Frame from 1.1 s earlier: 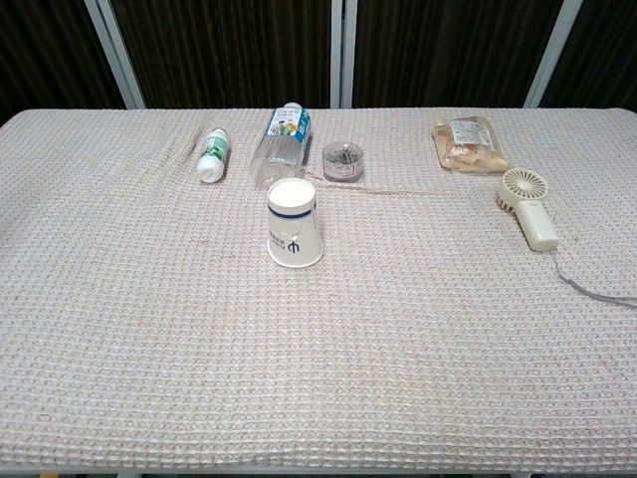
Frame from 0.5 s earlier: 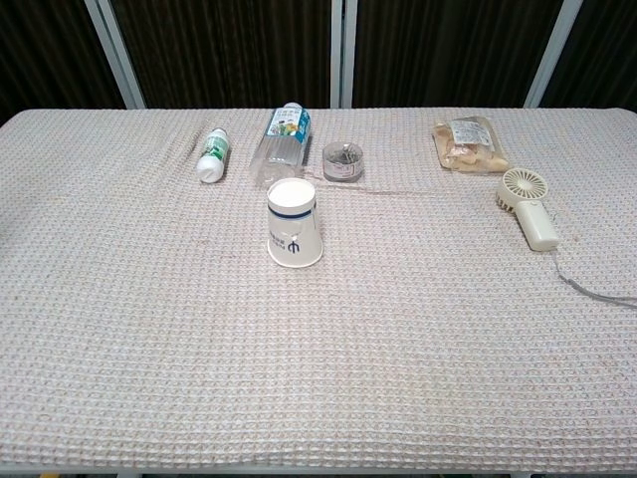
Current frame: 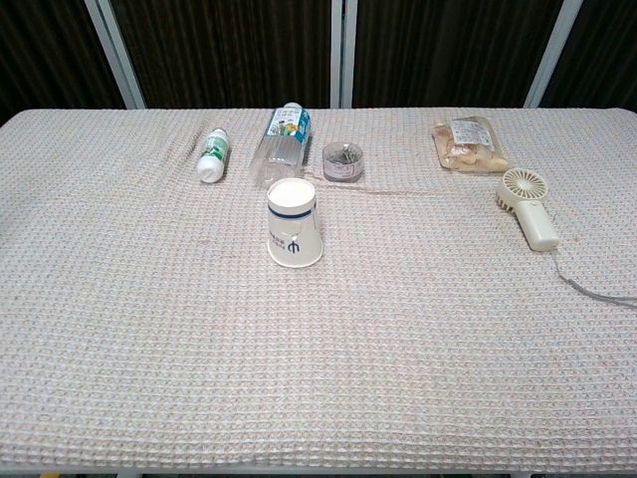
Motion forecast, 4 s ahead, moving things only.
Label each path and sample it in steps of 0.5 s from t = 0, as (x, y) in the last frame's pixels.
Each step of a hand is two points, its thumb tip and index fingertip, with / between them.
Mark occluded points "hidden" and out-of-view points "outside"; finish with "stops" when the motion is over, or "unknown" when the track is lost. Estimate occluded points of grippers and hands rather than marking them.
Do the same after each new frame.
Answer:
right robot hand: outside outside (634, 253)/(566, 179) (605, 261)/(539, 193) (599, 263)/(534, 196) (598, 270)/(535, 199) (595, 277)/(534, 202) (592, 278)/(532, 202) outside

